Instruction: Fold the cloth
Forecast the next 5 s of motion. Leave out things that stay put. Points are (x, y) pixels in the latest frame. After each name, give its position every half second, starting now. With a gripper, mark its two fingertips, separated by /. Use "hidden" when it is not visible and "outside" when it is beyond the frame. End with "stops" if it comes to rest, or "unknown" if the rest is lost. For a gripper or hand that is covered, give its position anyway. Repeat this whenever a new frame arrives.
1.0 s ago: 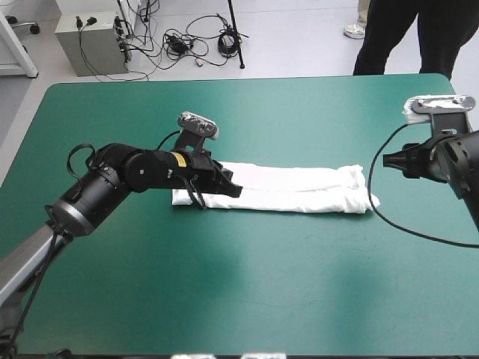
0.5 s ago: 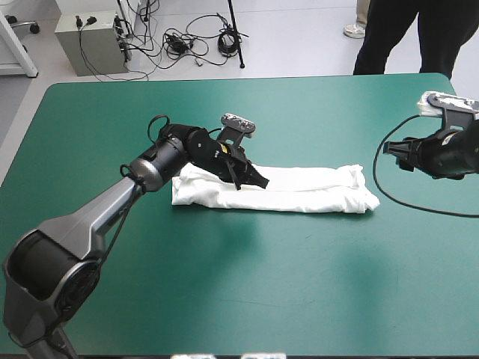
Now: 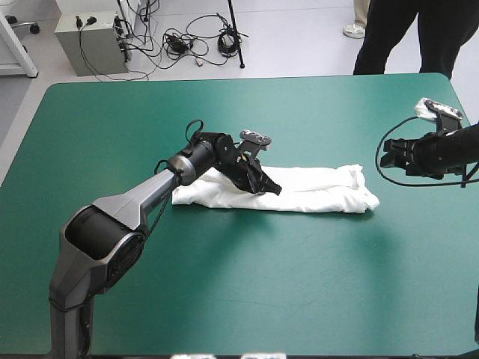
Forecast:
white cloth: (275, 188) (275, 188) (275, 189) (274, 189) (274, 182) (265, 177) (243, 178) (237, 177) (233, 176) stops
left gripper: (278, 194)/(281, 188) (282, 196)/(285, 190) (282, 197)/(285, 191) (282, 197)/(285, 191) (282, 197)/(285, 191) (253, 186)/(257, 179) (193, 165)/(198, 154) (182, 161)/(188, 150) (180, 160)/(185, 148) stops
right gripper: (380, 165)/(388, 155) (367, 174)/(378, 169) (356, 187)/(366, 183) (350, 189)/(356, 185) (348, 167)/(352, 163) (323, 151)/(326, 147) (272, 152)/(275, 148) (269, 147)/(275, 143) (272, 140)/(282, 138) (279, 145)/(291, 142) (288, 176)/(296, 170)

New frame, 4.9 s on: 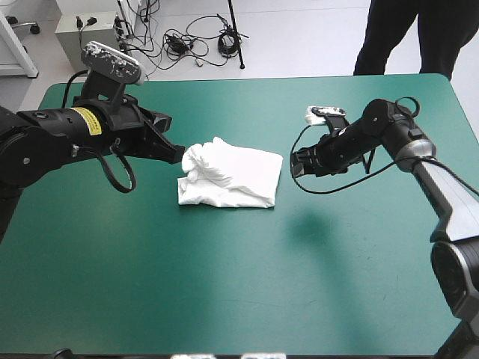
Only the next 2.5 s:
white cloth: (231, 176) (231, 176) (232, 176) (292, 186) (351, 197) (409, 206)
right gripper: (293, 176)/(301, 169) (268, 176)/(281, 175) (259, 180)/(265, 178) (317, 190)/(322, 187) (374, 200)/(378, 196) (430, 209)/(433, 205)

